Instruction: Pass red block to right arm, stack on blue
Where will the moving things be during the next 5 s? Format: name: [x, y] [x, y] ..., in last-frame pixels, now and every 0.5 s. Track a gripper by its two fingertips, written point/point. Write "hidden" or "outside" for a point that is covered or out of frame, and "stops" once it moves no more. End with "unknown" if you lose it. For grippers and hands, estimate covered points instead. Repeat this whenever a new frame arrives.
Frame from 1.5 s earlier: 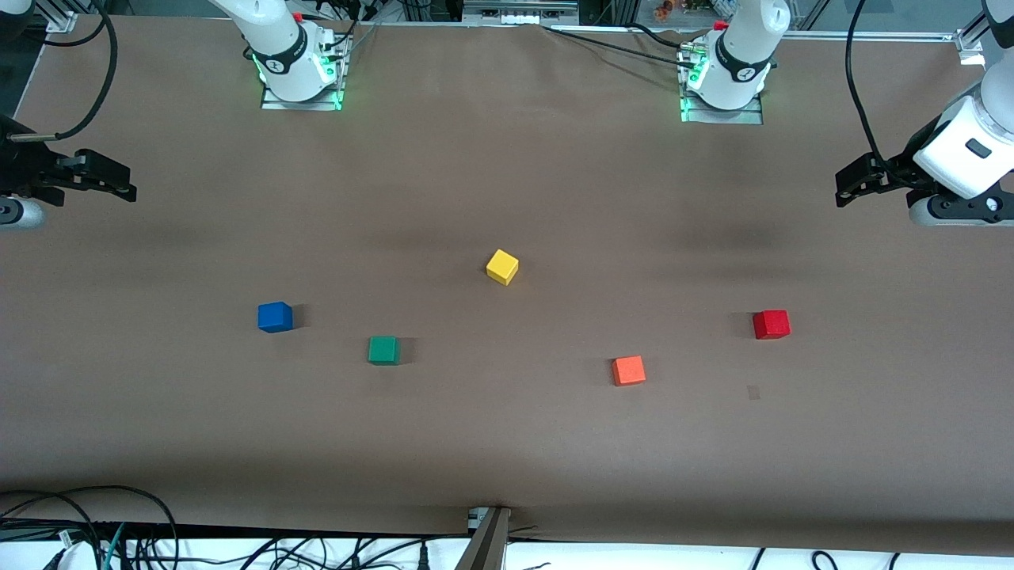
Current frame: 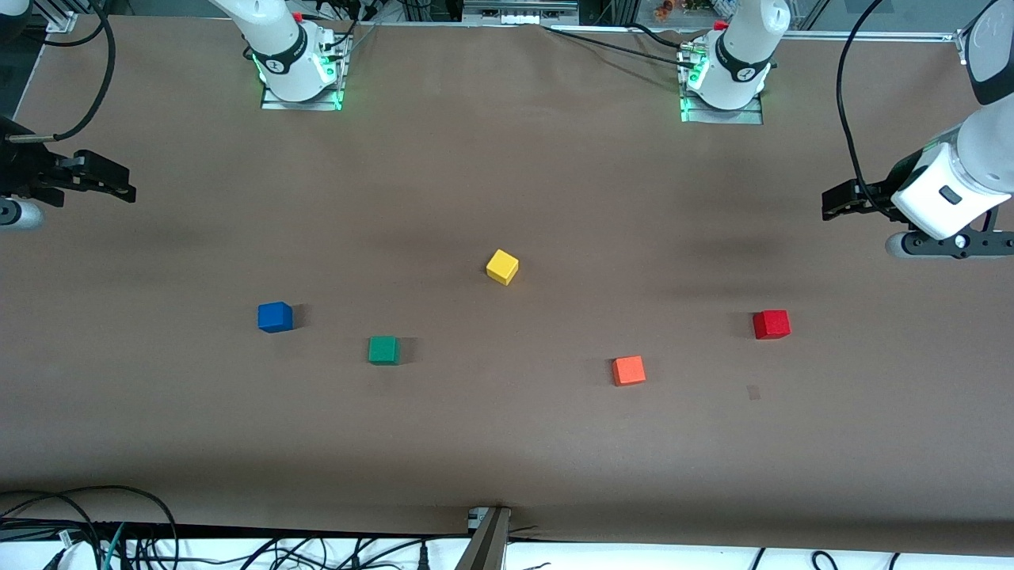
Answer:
red block: [772, 325] [772, 325] [772, 325] [772, 325] [772, 325] [772, 325] [757, 324] [741, 323] [660, 312] [593, 297] [540, 292]
robot's left gripper: [825, 213]/[886, 214] [810, 251]/[868, 252] [798, 317]/[848, 318] [759, 320]/[803, 322] [743, 329]/[784, 331] [750, 331]/[774, 332] [748, 320]/[773, 323] [718, 322]/[741, 332] [644, 305]/[658, 327] [576, 281]/[581, 310] [520, 277]/[523, 308]
robot's right gripper: [66, 201]/[131, 197] [66, 201]/[131, 197] [66, 202]/[131, 198] [68, 202]/[132, 198] [70, 202]/[134, 198] [74, 203]/[137, 199] [91, 215]/[152, 210] [160, 227]/[211, 217] [261, 249]/[293, 239] [334, 268]/[347, 265] [405, 269]/[411, 271]

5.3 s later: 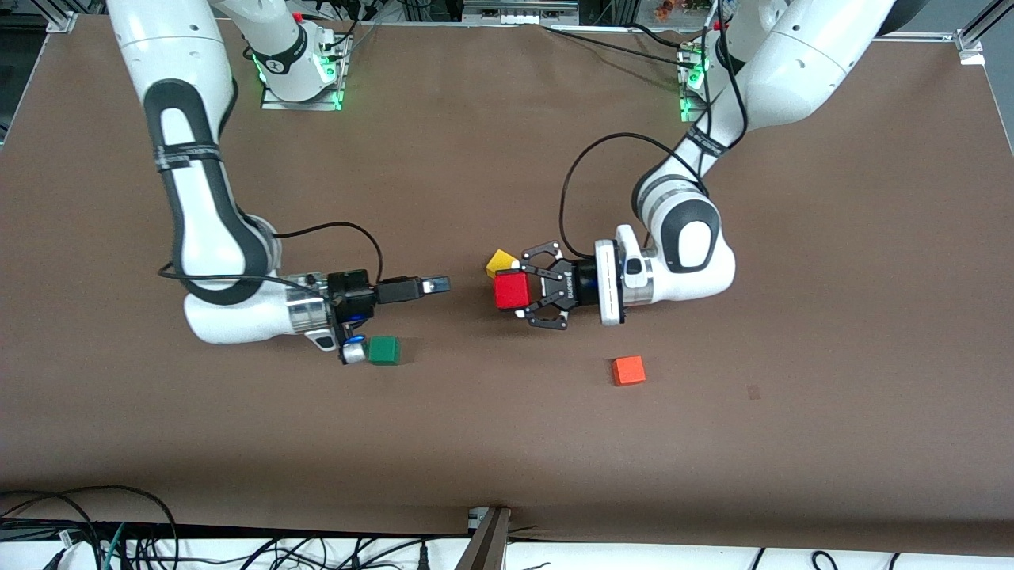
red block: [512, 290] [472, 270] [474, 274] [475, 276] [475, 277] [473, 278] [443, 288] [373, 297] [297, 307] [256, 315] [259, 318]
robot's left gripper: [497, 276]/[500, 308] [456, 256]/[460, 288] [459, 261]/[462, 293] [459, 263]/[464, 295] [460, 264]/[465, 298] [466, 258]/[475, 311] [468, 252]/[475, 306] [505, 238]/[511, 292] [533, 232]/[540, 284] [588, 210]/[596, 260] [669, 192]/[690, 238]
robot's right gripper: [443, 280]/[449, 282] [461, 282]/[468, 283] [463, 278]/[467, 278] [470, 275]/[473, 275] [471, 276]/[474, 276] [471, 276]/[474, 275] [442, 289]/[447, 287] [364, 299]/[379, 294] [264, 307]/[290, 300] [236, 316]/[265, 312] [243, 321]/[271, 318]

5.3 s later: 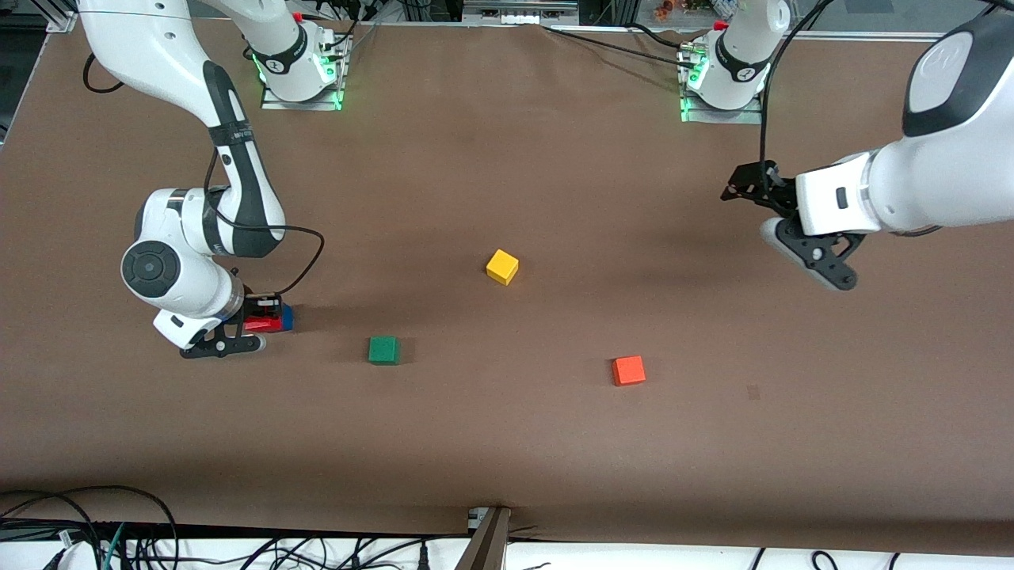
robot's left gripper: [724, 194]/[765, 229] [788, 190]/[850, 210] [826, 190]/[894, 202] [839, 205]/[902, 212] [836, 201]/[900, 208] [835, 199]/[898, 206] [835, 199]/[898, 206] stops
robot's right gripper: [245, 319]/[273, 316] [249, 314]/[276, 311] [248, 311]/[275, 308] [247, 312]/[274, 309] [243, 312]/[274, 309] [225, 315]/[273, 309] [179, 295]/[234, 290] [125, 256]/[188, 253] [77, 217]/[140, 217] [79, 169]/[144, 168] [71, 157]/[137, 157]

